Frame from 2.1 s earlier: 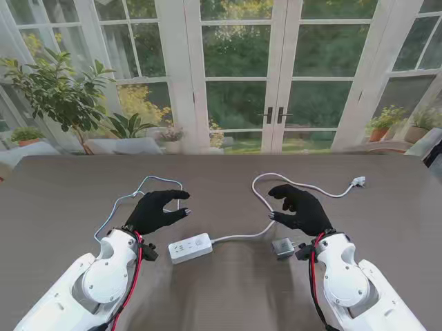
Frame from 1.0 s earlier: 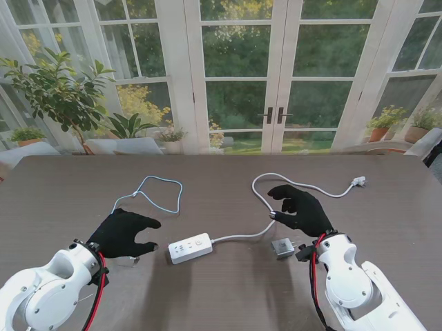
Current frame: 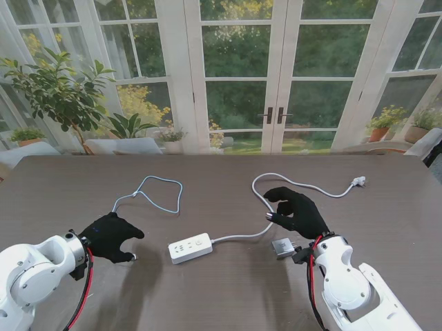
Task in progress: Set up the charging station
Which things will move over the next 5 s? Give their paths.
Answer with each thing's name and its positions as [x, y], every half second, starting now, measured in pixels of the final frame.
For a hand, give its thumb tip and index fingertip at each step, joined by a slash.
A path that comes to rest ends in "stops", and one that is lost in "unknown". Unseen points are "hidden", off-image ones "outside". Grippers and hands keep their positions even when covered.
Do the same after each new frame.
left hand: [135, 258]/[144, 236] [130, 259]/[141, 242] [128, 261]/[137, 247] [129, 262]/[134, 251] [130, 263]/[134, 253] [131, 264]/[135, 257] [133, 264]/[137, 257] [138, 263]/[142, 256] [148, 256]/[148, 248] [153, 255]/[153, 247] [156, 255]/[155, 247]

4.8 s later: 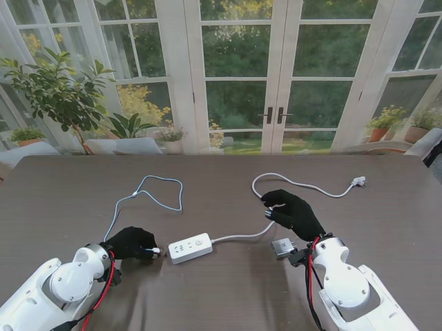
light blue USB cable: [143, 208] [144, 208] [144, 207] [145, 206] [148, 203] [154, 201] [160, 197] [164, 195] stops
left hand: [156, 256]/[155, 248] [156, 254]/[156, 245] [157, 251]/[156, 242] [157, 249]/[156, 240] [161, 243]/[159, 234] [167, 240]/[165, 231] [173, 234]/[171, 225] [179, 232]/[178, 223] [183, 231]/[181, 221] stops
right hand: [265, 213]/[261, 199] [265, 213]/[261, 199] [266, 213]/[262, 199] [266, 213]/[262, 199] [265, 214]/[261, 200] [262, 218]/[258, 204] [262, 232]/[258, 217] [275, 245]/[267, 223] [281, 249]/[273, 227] [280, 253]/[273, 230] [279, 253]/[274, 230]

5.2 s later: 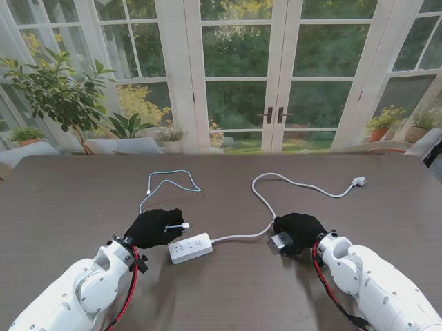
light blue USB cable: [166, 195] [166, 195] [166, 195] [167, 195] [171, 191] [175, 189] [180, 187] stops
gray USB wall charger: [282, 243] [282, 241] [282, 241] [283, 238] [270, 221] [251, 223] [231, 226] [223, 223] stops
left hand: [185, 231]/[183, 221] [185, 231]/[183, 221] [184, 231]/[182, 221] [185, 230]/[183, 221] [190, 225]/[188, 216] [196, 222]/[195, 214] [203, 220]/[202, 211] [205, 222]/[204, 212] stops
right hand: [280, 252]/[275, 230] [281, 250]/[276, 229] [282, 251]/[278, 229] [283, 250]/[281, 227] [268, 234]/[269, 210] [249, 236]/[251, 213] [228, 239]/[231, 216] [222, 237]/[224, 213] stops

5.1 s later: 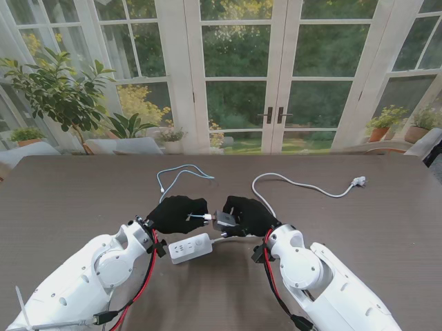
left hand: [208, 223]/[207, 213] [208, 223]/[208, 213] [207, 229]/[208, 214] [205, 231]/[206, 213] [207, 230]/[206, 213] [205, 229]/[205, 215] [199, 226]/[203, 216] stops

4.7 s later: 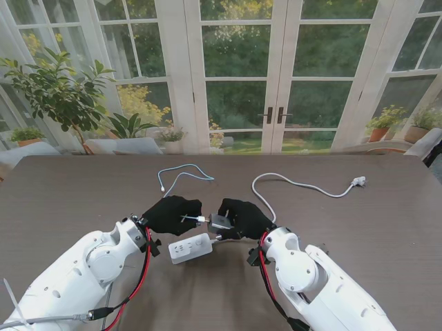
left hand: [200, 223]/[201, 214] [200, 225]/[201, 215] [202, 226]/[203, 216] [205, 227]/[204, 216] [206, 222]/[204, 215] [204, 223]/[203, 214] [202, 224]/[202, 214] [203, 221]/[202, 215] [205, 222]/[202, 216] [201, 220]/[199, 214] [198, 233]/[197, 222]

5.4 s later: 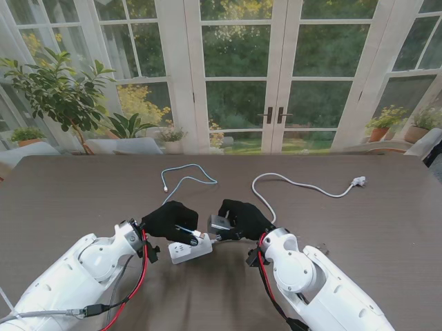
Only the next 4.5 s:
left hand: [196, 243]/[195, 228] [197, 241]/[196, 230] [198, 239]/[197, 231] [198, 239]/[196, 230] [197, 230]/[194, 224] [199, 224]/[195, 219] [200, 218]/[197, 214] stops

